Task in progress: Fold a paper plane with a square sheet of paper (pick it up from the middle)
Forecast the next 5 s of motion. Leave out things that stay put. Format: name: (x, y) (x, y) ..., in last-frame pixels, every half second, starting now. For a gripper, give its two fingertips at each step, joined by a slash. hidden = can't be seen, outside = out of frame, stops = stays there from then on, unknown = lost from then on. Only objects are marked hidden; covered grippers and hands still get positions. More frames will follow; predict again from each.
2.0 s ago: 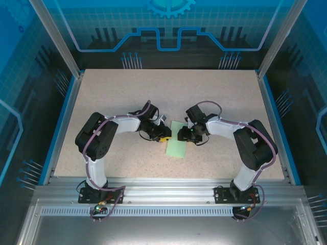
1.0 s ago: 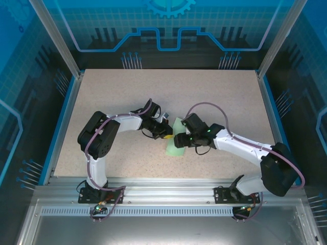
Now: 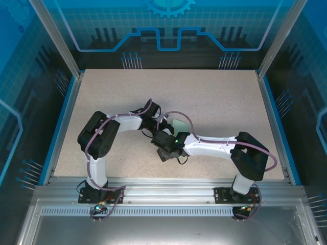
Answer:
robot's left gripper: (172, 137)/(175, 136) (172, 137)/(175, 136) (172, 137)/(175, 136) (172, 137)/(174, 136) (167, 133)/(172, 130) (166, 135)/(170, 133) (168, 136)/(172, 134) (169, 137)/(173, 135) stops
robot's right gripper: (164, 153)/(176, 147) (169, 153)/(177, 148) (172, 150)/(175, 148) (173, 150)/(173, 149) (175, 151)/(175, 151) (179, 147)/(180, 147) (182, 145)/(183, 145) (183, 143)/(184, 143) stops

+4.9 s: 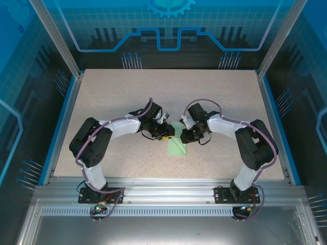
robot's right gripper: (182, 141)/(184, 141) (183, 142)/(184, 142) (183, 143)/(185, 142) (183, 143)/(185, 143) (183, 143)/(185, 143) (183, 143)/(185, 142) (183, 143)/(185, 142) (183, 143)/(185, 143) (184, 141)/(188, 140) (179, 148)/(181, 148) (180, 152)/(182, 152)

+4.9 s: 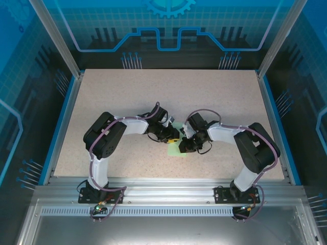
robot's left gripper: (176, 141)/(179, 140) (176, 141)/(179, 140) (177, 142)/(180, 141) (177, 142)/(180, 141) (177, 142)/(180, 141) (177, 142)/(180, 141) (177, 140)/(181, 138) (182, 145)/(185, 143) (181, 147)/(184, 146) (180, 147)/(183, 145) (179, 145)/(181, 144)
robot's right gripper: (180, 152)/(181, 152) (181, 153)/(183, 153) (182, 155)/(184, 155) (185, 157)/(187, 158) (188, 157)/(190, 157) (185, 154)/(187, 155) stops

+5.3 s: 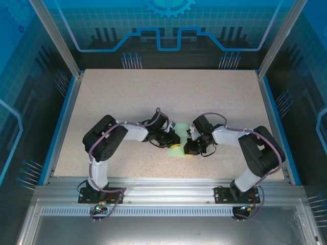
robot's left gripper: (179, 145)/(180, 144) (176, 144)/(178, 143) (176, 143)/(179, 142) (173, 140)/(176, 138) (169, 136)/(172, 134) (167, 133)/(170, 131) (173, 139)/(176, 138) (174, 138)/(177, 136) (175, 141)/(177, 140) stops
robot's right gripper: (185, 154)/(186, 154) (184, 153)/(185, 153) (185, 153)/(185, 153) (184, 153)/(185, 153) (184, 153)/(185, 153) (184, 153)/(185, 153) (184, 153)/(185, 153) (184, 153)/(185, 153) (185, 152)/(187, 152) (177, 148)/(178, 148) (180, 152)/(182, 153)

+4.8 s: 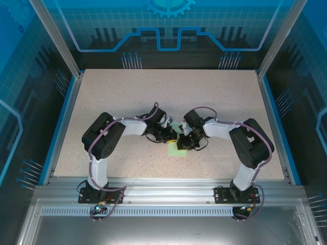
robot's right gripper: (178, 149)/(180, 149) (183, 155)/(185, 155) (187, 154)/(190, 155) (183, 145)/(189, 146) (182, 145)/(188, 146) (181, 144)/(187, 145) (181, 144)/(188, 145) (181, 143)/(186, 144) (183, 141)/(189, 142) stops

